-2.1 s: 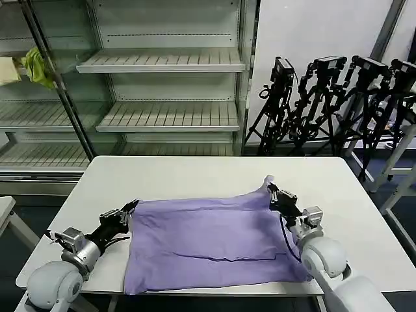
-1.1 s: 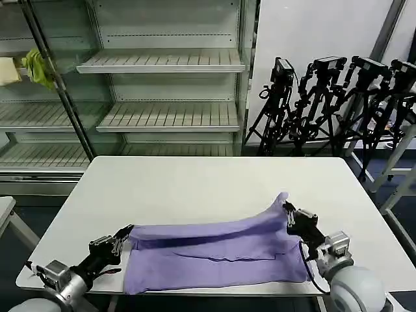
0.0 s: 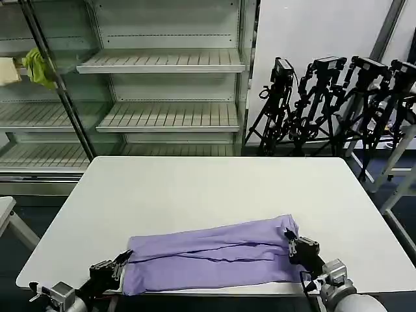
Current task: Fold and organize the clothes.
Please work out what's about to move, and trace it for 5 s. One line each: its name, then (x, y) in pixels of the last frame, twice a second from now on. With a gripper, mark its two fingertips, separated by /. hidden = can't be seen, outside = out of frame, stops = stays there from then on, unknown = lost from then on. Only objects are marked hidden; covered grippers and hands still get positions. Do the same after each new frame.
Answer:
purple printed shirt: (218, 256) (218, 256) (218, 256) (218, 256) (218, 256) (218, 256) (218, 256) (217, 255) (215, 254) (191, 251) (157, 247)
robot's left gripper: (131, 249)/(131, 249) (116, 244)/(138, 253) (103, 233)/(127, 240) (103, 235)/(127, 238) (114, 246)/(137, 246) (124, 256)/(146, 255) (133, 256)/(147, 255) (142, 256)/(142, 256) (139, 252)/(139, 252) (118, 239)/(118, 239) (82, 230)/(82, 230)
robot's right gripper: (284, 228)/(284, 228) (282, 235)/(304, 225) (295, 216)/(319, 209) (305, 194)/(333, 191) (306, 187)/(335, 186) (305, 181)/(335, 182) (305, 179)/(335, 181) (304, 178)/(333, 180) (305, 175)/(334, 178) (300, 171)/(329, 173) (298, 170)/(327, 172)

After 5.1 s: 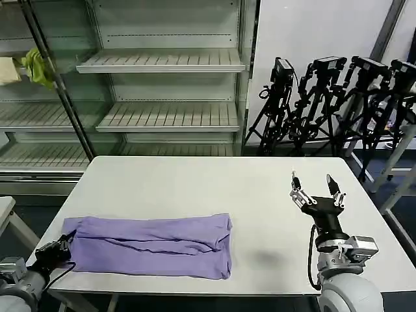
purple printed shirt: (150, 246) (156, 246) (174, 245) (183, 245) (187, 245) stops
robot's left gripper: (76, 229)/(76, 229) (88, 217)/(89, 217) (137, 212)/(137, 212) (176, 218)/(176, 218) (193, 218)/(193, 218) (192, 219)/(214, 224) (191, 212)/(214, 218) (160, 215)/(183, 219) (144, 227)/(167, 229) (141, 236)/(164, 237) (155, 239)/(156, 239)
robot's right gripper: (297, 170)/(326, 172) (300, 173)/(329, 175) (301, 178)/(331, 180) (295, 182)/(325, 183) (293, 186)/(323, 186) (292, 189)/(322, 189) (290, 192)/(320, 192) (282, 188)/(311, 186) (282, 176)/(312, 175) (287, 174)/(318, 173) (286, 173)/(318, 172)

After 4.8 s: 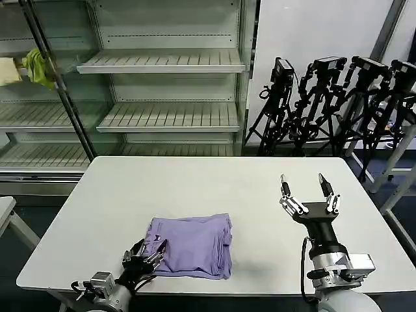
purple printed shirt: (188, 246) (189, 246) (170, 241) (137, 232) (105, 222) (94, 214) (112, 217) (145, 218) (162, 217) (166, 218) (166, 218)
robot's left gripper: (149, 238)/(159, 239) (157, 240)/(157, 240) (154, 235)/(154, 235) (128, 225)/(129, 225) (80, 207)/(80, 207) (57, 181)/(57, 181) (122, 207)/(123, 208) (176, 215)/(181, 217) (179, 204)/(201, 209) (166, 188)/(190, 192) (139, 182)/(165, 185)
robot's right gripper: (286, 174)/(318, 173) (286, 173)/(318, 171) (285, 173)/(317, 172) (282, 170)/(314, 169) (281, 169)/(313, 167) (290, 168)/(322, 167) (299, 175)/(332, 175) (301, 183)/(334, 183) (288, 189)/(319, 188) (272, 193)/(301, 192) (243, 204)/(268, 203)

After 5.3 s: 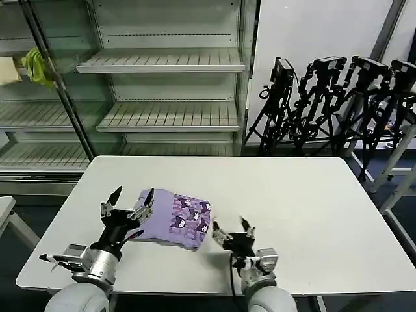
purple printed shirt: (166, 218) (166, 218) (166, 218) (166, 218) (176, 221) (196, 219) (219, 216) (223, 217) stops
robot's left gripper: (125, 185)/(152, 187) (116, 190)/(144, 191) (112, 192)/(140, 192) (110, 191)/(139, 192) (110, 191)/(138, 191) (114, 191)/(142, 191) (118, 191)/(146, 191) (123, 192)/(150, 192) (128, 184)/(155, 185) (123, 164)/(151, 168) (115, 156)/(146, 160)
robot's right gripper: (220, 214)/(243, 212) (197, 226)/(220, 224) (190, 228)/(212, 227) (197, 228)/(199, 227) (205, 228)/(205, 228) (227, 221)/(227, 221) (254, 211)/(255, 211) (253, 206)/(276, 202) (268, 193)/(293, 189) (296, 170)/(325, 165) (307, 157)/(340, 150)

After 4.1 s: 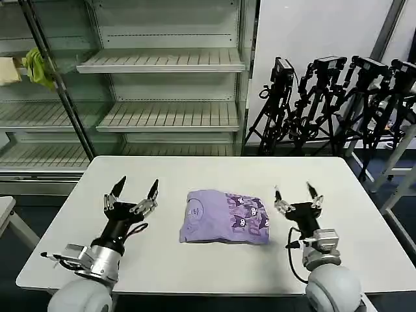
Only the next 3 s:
robot's left gripper: (128, 180)/(155, 182) (122, 161)/(151, 165) (114, 156)/(145, 160) (112, 157)/(143, 161) (114, 158)/(145, 164) (116, 160)/(147, 166) (118, 159)/(149, 165)
robot's right gripper: (274, 188)/(299, 185) (299, 166)/(329, 161) (308, 157)/(340, 150) (312, 159)/(345, 152) stops

